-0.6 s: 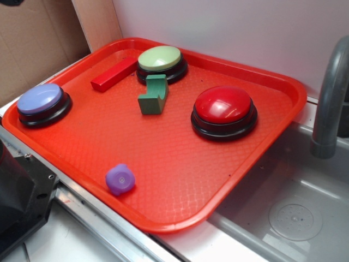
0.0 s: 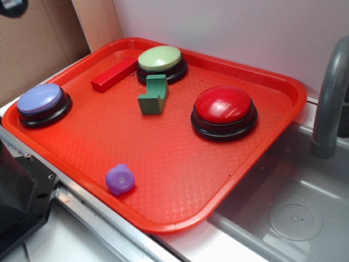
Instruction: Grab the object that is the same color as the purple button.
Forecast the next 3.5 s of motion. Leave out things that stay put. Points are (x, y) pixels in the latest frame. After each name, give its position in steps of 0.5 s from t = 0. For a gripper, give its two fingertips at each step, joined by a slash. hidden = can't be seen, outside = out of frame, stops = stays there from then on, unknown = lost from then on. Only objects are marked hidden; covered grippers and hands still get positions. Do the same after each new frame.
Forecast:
robot's right gripper: outside/(22, 16) (55, 72)/(81, 83) (91, 130)/(122, 145) (99, 166)/(131, 187) (101, 177)/(130, 195) (111, 183)/(131, 195) (92, 125)/(113, 132) (66, 59)/(86, 61)

